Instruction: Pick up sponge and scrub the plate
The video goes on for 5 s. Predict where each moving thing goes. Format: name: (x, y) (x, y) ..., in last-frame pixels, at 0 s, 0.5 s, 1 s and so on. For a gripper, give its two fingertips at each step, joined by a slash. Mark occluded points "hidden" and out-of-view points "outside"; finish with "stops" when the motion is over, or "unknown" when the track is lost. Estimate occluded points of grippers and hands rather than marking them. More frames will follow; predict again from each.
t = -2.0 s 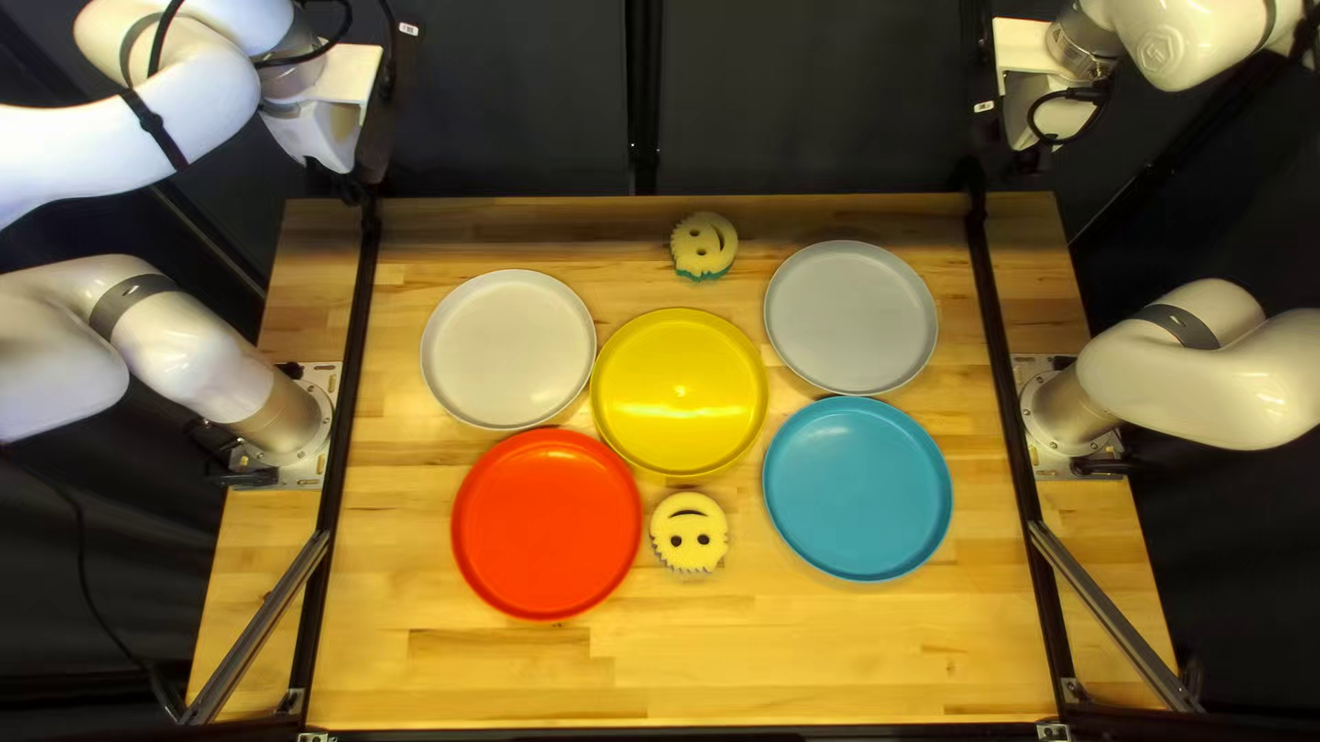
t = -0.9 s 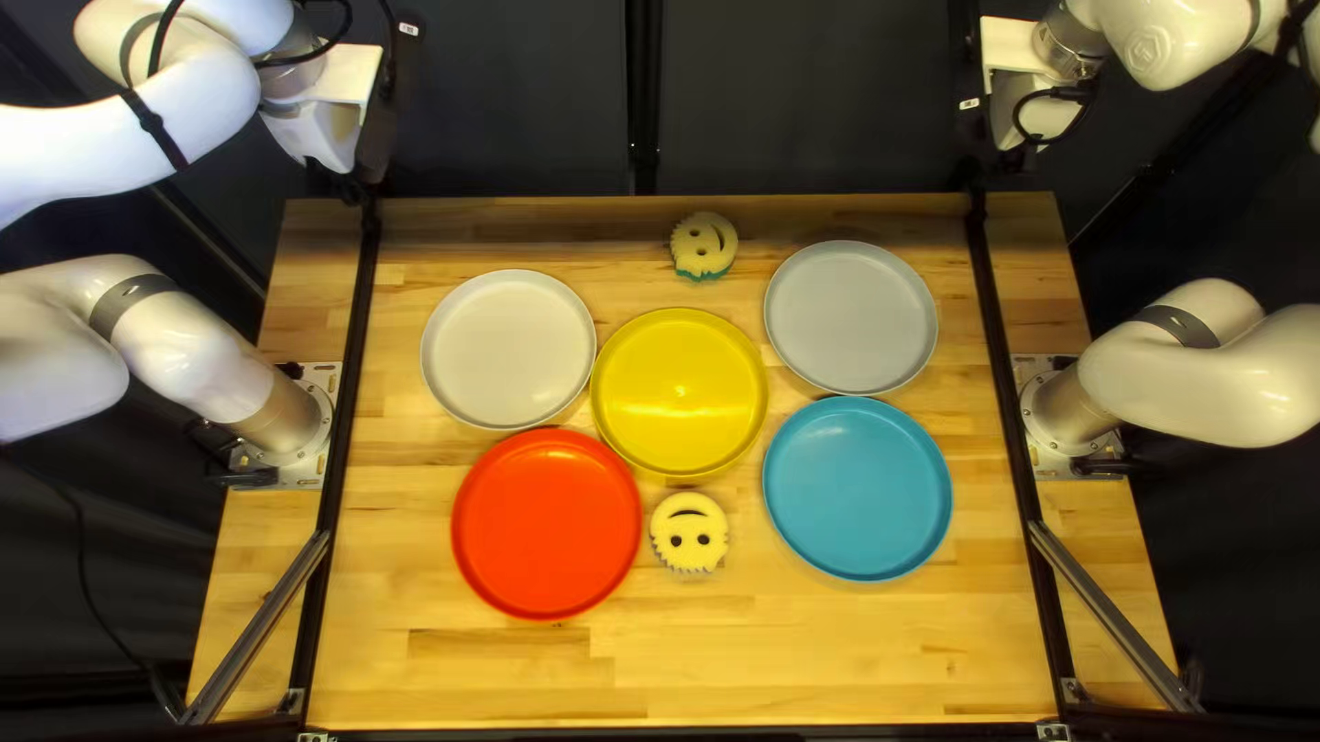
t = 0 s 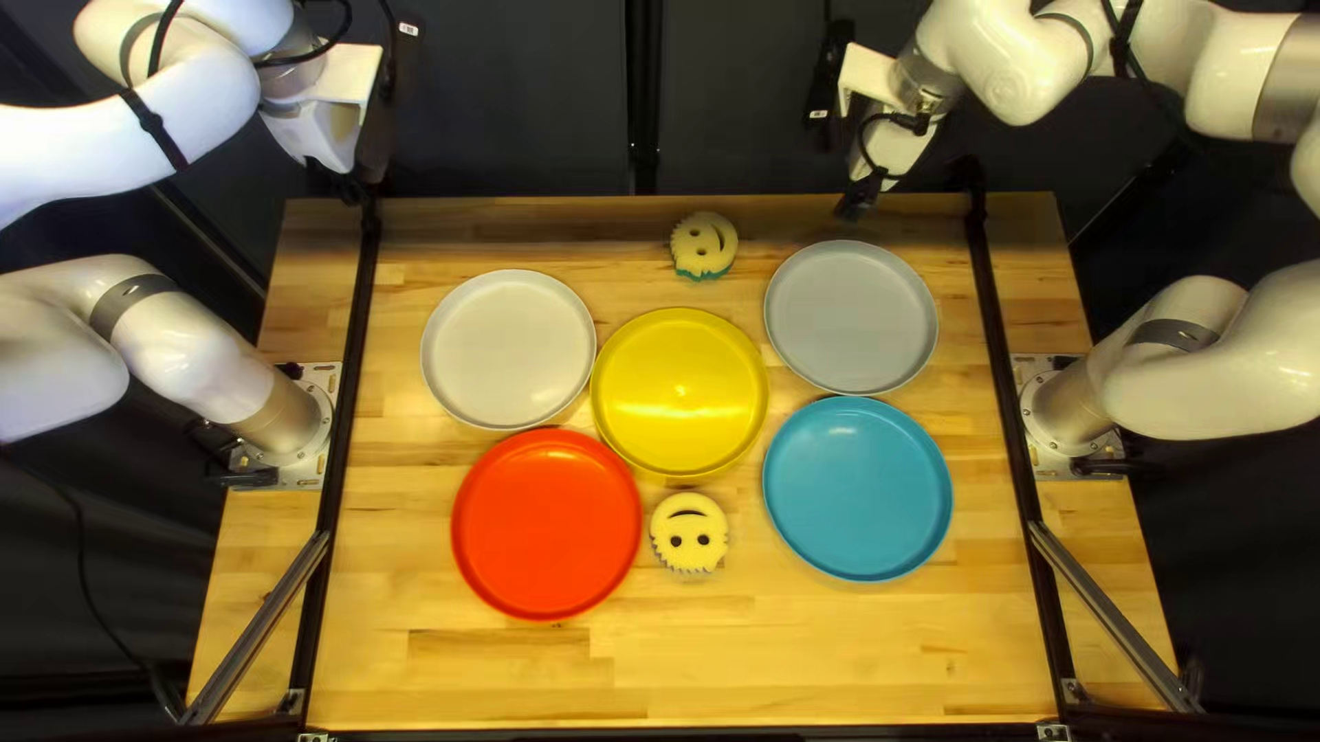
yellow and green smiley sponge: (703, 245) (703, 245) (703, 245) (703, 245) (703, 245) (703, 245) (703, 245) (712, 242) (724, 274) (744, 318) (753, 317)
robot's right gripper: (849, 215)/(860, 162) (816, 227)/(830, 175) (743, 237)/(760, 188) (721, 239)/(733, 194) (701, 239)/(709, 196) (701, 237)/(708, 194) (703, 222)/(703, 222) (713, 213)/(713, 213) (730, 244)/(730, 244) (745, 288)/(745, 288) (755, 285)/(755, 285)

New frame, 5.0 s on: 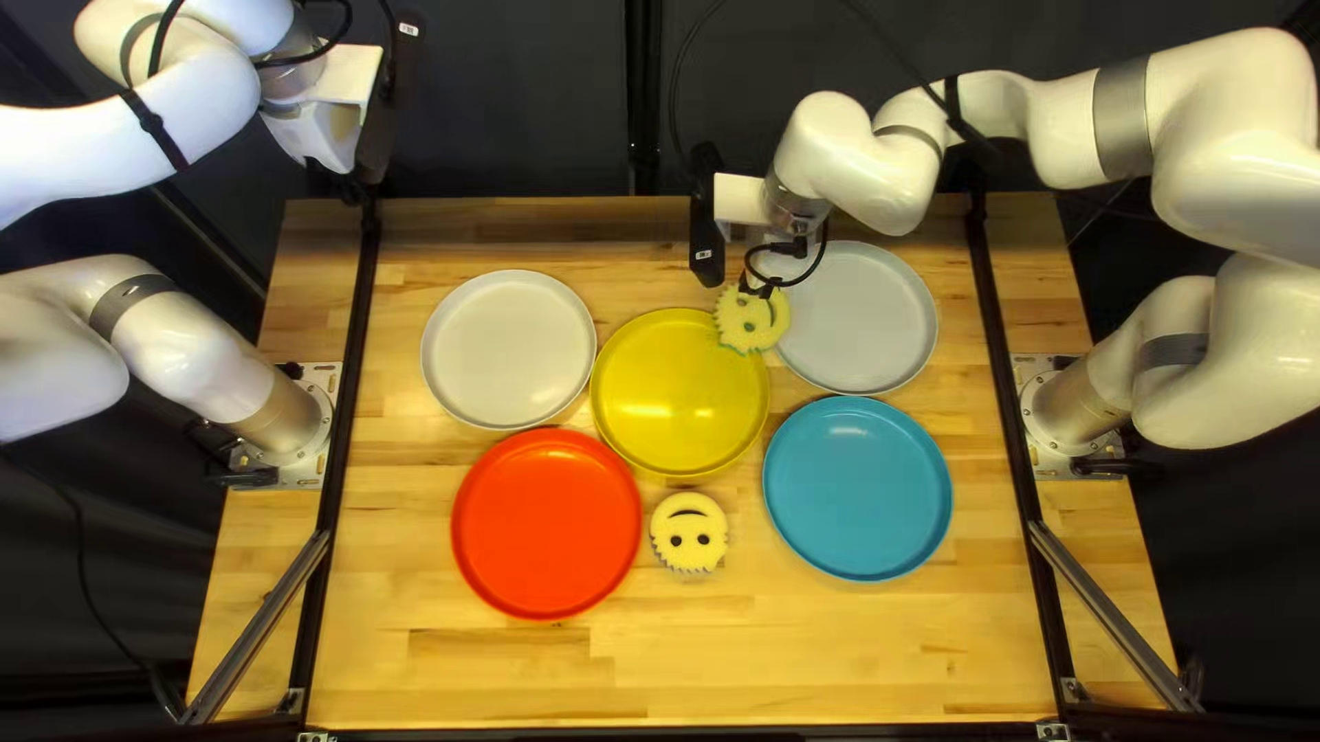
yellow and green smiley sponge: (753, 317) (723, 357) (710, 394) (712, 378) (710, 370) (717, 401) (717, 389) (716, 377) (712, 381) (710, 389) (712, 396)
robot's right gripper: (755, 285)/(755, 285) (726, 323)/(726, 323) (709, 374)/(709, 374) (708, 343)/(708, 343) (710, 338)/(710, 338) (712, 370)/(712, 370) (696, 318)/(696, 318) (707, 337)/(707, 337) (724, 370)/(724, 370) (687, 329)/(687, 329) (690, 329)/(690, 329)

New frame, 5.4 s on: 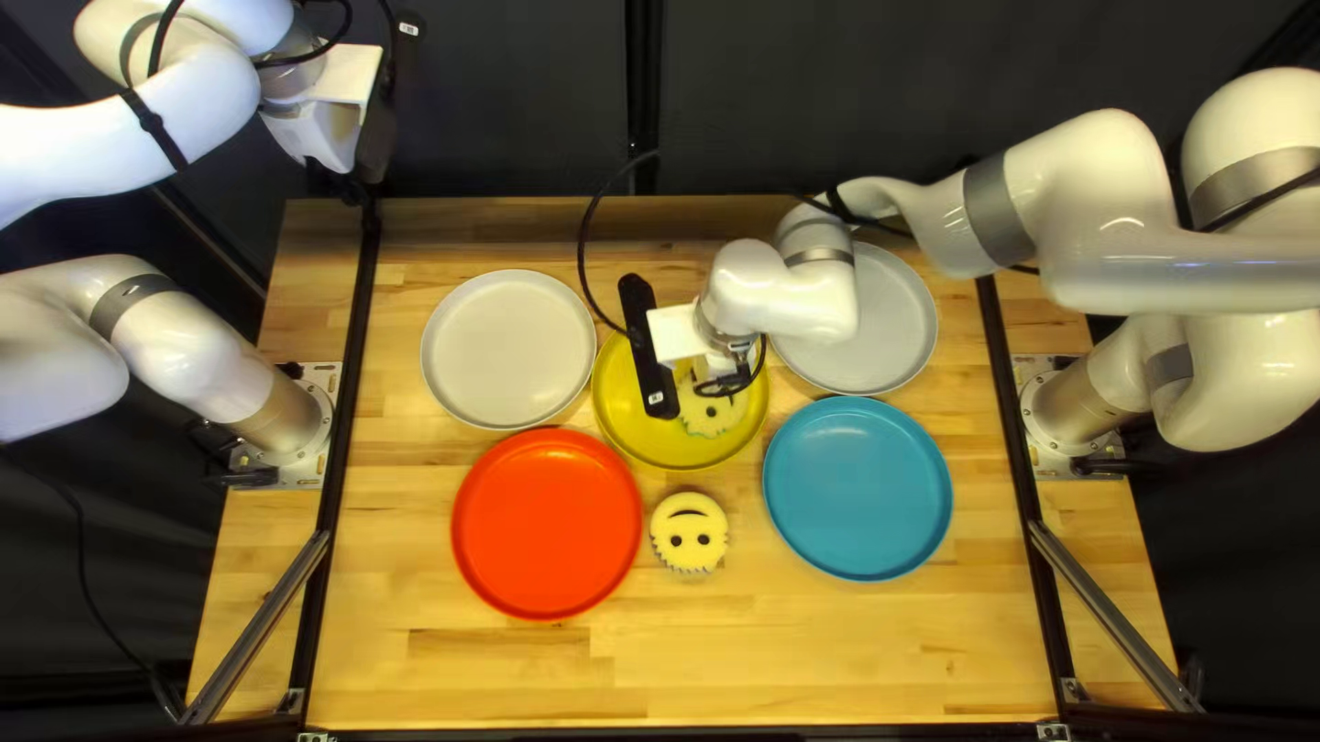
yellow and green smiley sponge: (714, 402) (678, 376) (664, 376) (672, 403) (662, 406) (645, 392) (651, 397) (653, 398) (653, 393) (689, 425) (663, 398)
robot's right gripper: (706, 369)/(706, 369) (670, 356)/(670, 356) (655, 327)/(655, 327) (669, 376)/(669, 376) (656, 368)/(656, 368) (639, 365)/(639, 365) (673, 396)/(673, 396) (642, 366)/(642, 366) (647, 361)/(647, 361) (689, 394)/(689, 394) (653, 363)/(653, 363)

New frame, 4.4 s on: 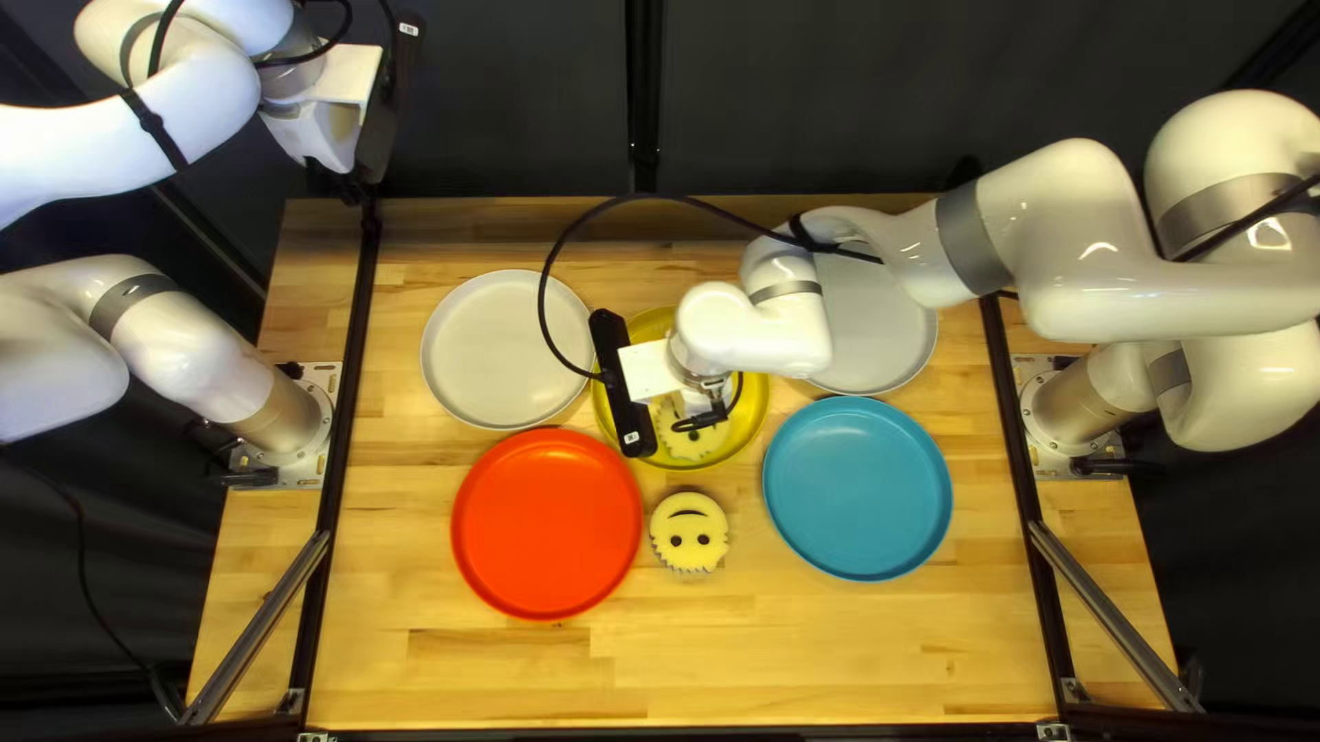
yellow and green smiley sponge: (693, 429) (663, 399) (674, 399) (689, 403) (692, 392) (682, 366) (707, 381) (710, 378) (694, 354) stops
robot's right gripper: (686, 393)/(686, 393) (659, 369)/(659, 369) (648, 342)/(648, 342) (690, 378)/(690, 378) (684, 357)/(684, 357) (672, 327)/(672, 327) (706, 356)/(706, 356) (697, 342)/(697, 342) (683, 321)/(683, 321) (722, 339)/(722, 339) (676, 320)/(676, 320)

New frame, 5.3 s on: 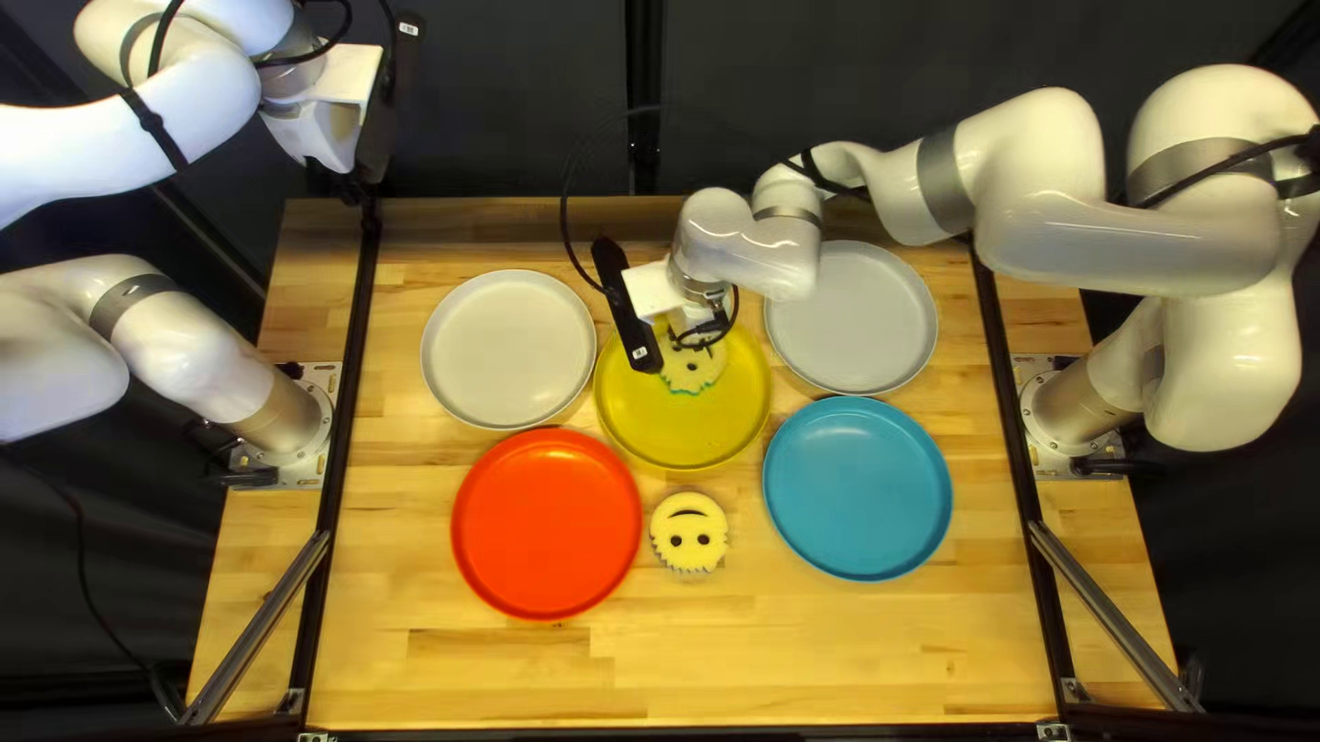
yellow and green smiley sponge: (691, 363) (718, 413) (685, 371) (685, 364) (686, 391) (662, 390) (662, 406) (680, 432) (657, 403) (664, 398) (691, 408)
robot's right gripper: (683, 329)/(683, 329) (707, 378)/(707, 378) (676, 341)/(676, 341) (677, 329)/(677, 329) (698, 379)/(698, 379) (655, 359)/(655, 359) (650, 372)/(650, 372) (670, 401)/(670, 401) (642, 356)/(642, 356) (657, 377)/(657, 377) (682, 381)/(682, 381)

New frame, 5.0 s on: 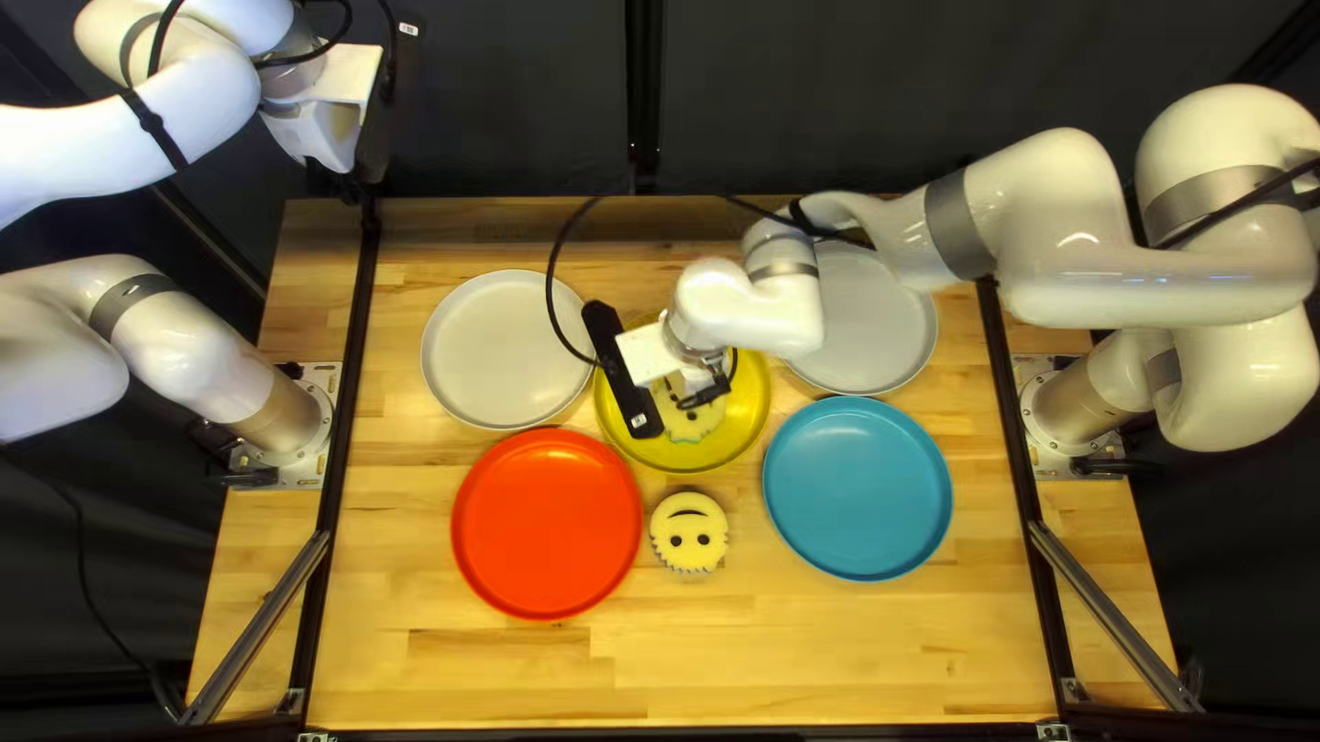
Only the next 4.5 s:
yellow and green smiley sponge: (691, 408) (689, 407) (688, 405) (687, 391) (692, 362) (702, 385) (712, 397) (722, 393) (721, 388) (705, 381)
robot's right gripper: (680, 378)/(680, 378) (654, 320)/(654, 320) (672, 370)/(672, 370) (676, 362)/(676, 362) (683, 316)/(683, 316) (694, 369)/(694, 369) (700, 341)/(700, 341) (712, 336)/(712, 336) (705, 381)/(705, 381) (691, 334)/(691, 334)

